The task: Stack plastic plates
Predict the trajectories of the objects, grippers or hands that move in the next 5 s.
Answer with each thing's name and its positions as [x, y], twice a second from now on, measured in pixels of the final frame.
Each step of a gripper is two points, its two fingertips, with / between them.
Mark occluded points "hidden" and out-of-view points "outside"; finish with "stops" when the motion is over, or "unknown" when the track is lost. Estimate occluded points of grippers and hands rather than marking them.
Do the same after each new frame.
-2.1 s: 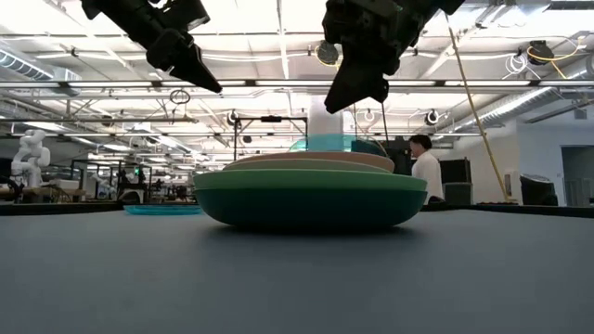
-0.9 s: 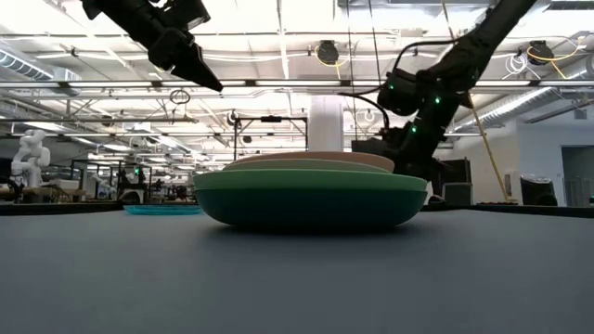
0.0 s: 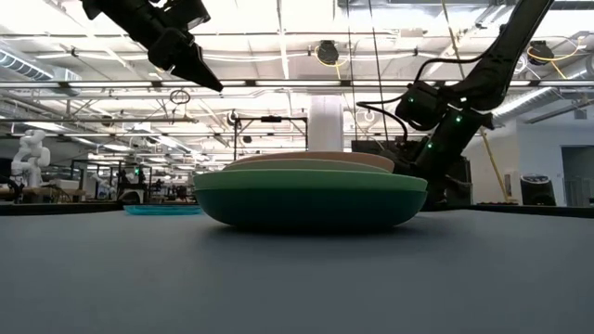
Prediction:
translucent blue plastic plate: hidden hidden [344, 151] [336, 117] [323, 135] hidden hidden hidden hidden hidden hidden
robot's left gripper: [223, 89]/[222, 89] [223, 89]/[222, 89] [223, 88]/[222, 89] [223, 88]/[222, 89] [225, 85]/[225, 85] [225, 85]/[225, 85] [225, 85]/[225, 86] [228, 88]/[228, 87] [255, 120]/[257, 120] [193, 179]/[195, 179] [191, 181]/[192, 181]
robot's right gripper: [393, 210]/[405, 215] [394, 211]/[395, 212] [380, 184]/[381, 184] [361, 126]/[361, 126] [351, 134]/[351, 134] [348, 125]/[351, 135] [349, 129]/[353, 140] [376, 133]/[378, 142] [396, 90]/[395, 94] stops

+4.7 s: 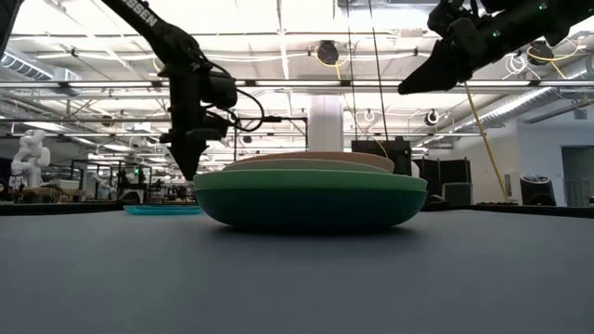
translucent blue plastic plate: [164, 210] [164, 210] [164, 210] [164, 210] [164, 210] [164, 210] [164, 208] [162, 200] [213, 154] [264, 108] [276, 114]
robot's left gripper: [189, 180]/[191, 180] [190, 181]/[191, 181] [175, 195]/[175, 196] [179, 195]/[182, 198] [188, 197]/[192, 200] [184, 207]/[188, 211] [178, 214]/[180, 215] [178, 200]/[178, 200] [205, 140]/[205, 140] [242, 90]/[242, 90] [248, 96]/[248, 96]

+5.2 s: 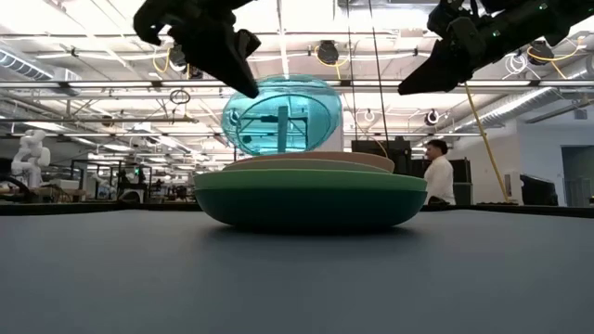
translucent blue plastic plate: [281, 116] [287, 125] [288, 144] hidden hidden hidden hidden hidden hidden hidden hidden
robot's left gripper: [254, 96]/[253, 96] [261, 101]/[259, 101] [265, 103]/[258, 100] [269, 109]/[260, 106] [245, 144]/[240, 143] [230, 172]/[234, 170] [234, 201]/[240, 199] [228, 202]/[235, 201] [233, 201]/[240, 200] [233, 200]/[240, 199] [231, 211]/[239, 211]

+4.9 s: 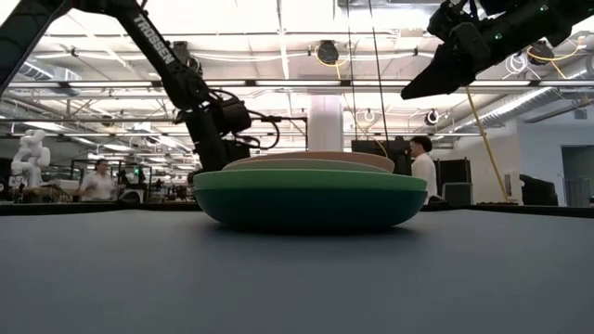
translucent yellow-green plastic plate: hidden hidden hidden [271, 133] [283, 127] [292, 123] hidden hidden hidden hidden hidden
robot's left gripper: [231, 206]/[239, 205] [234, 212]/[239, 212] [240, 209]/[240, 209] [253, 143]/[253, 143] [275, 98]/[275, 97] [278, 100]/[280, 97] [258, 113]/[259, 110] [201, 83]/[198, 79] [167, 62]/[162, 56] [158, 83]/[154, 79] [160, 104]/[156, 100]
robot's right gripper: [403, 93]/[402, 96] [403, 93]/[402, 96] [403, 93]/[402, 96] [403, 94]/[403, 97] [403, 94]/[403, 97] [403, 94]/[403, 97] [406, 95]/[405, 98] [428, 70]/[425, 74] [447, 61]/[443, 64] [458, 64]/[455, 67] [456, 80]/[452, 84]

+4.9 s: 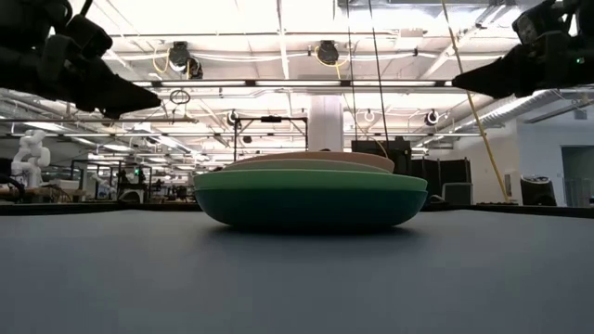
robot's left gripper: [161, 102]/[156, 97] [156, 101]/[153, 98] [148, 98]/[144, 94] [149, 99]/[145, 95] stops
robot's right gripper: [456, 80]/[453, 83] [454, 87]/[452, 90] [453, 99]/[451, 102] [452, 109]/[451, 111] stops

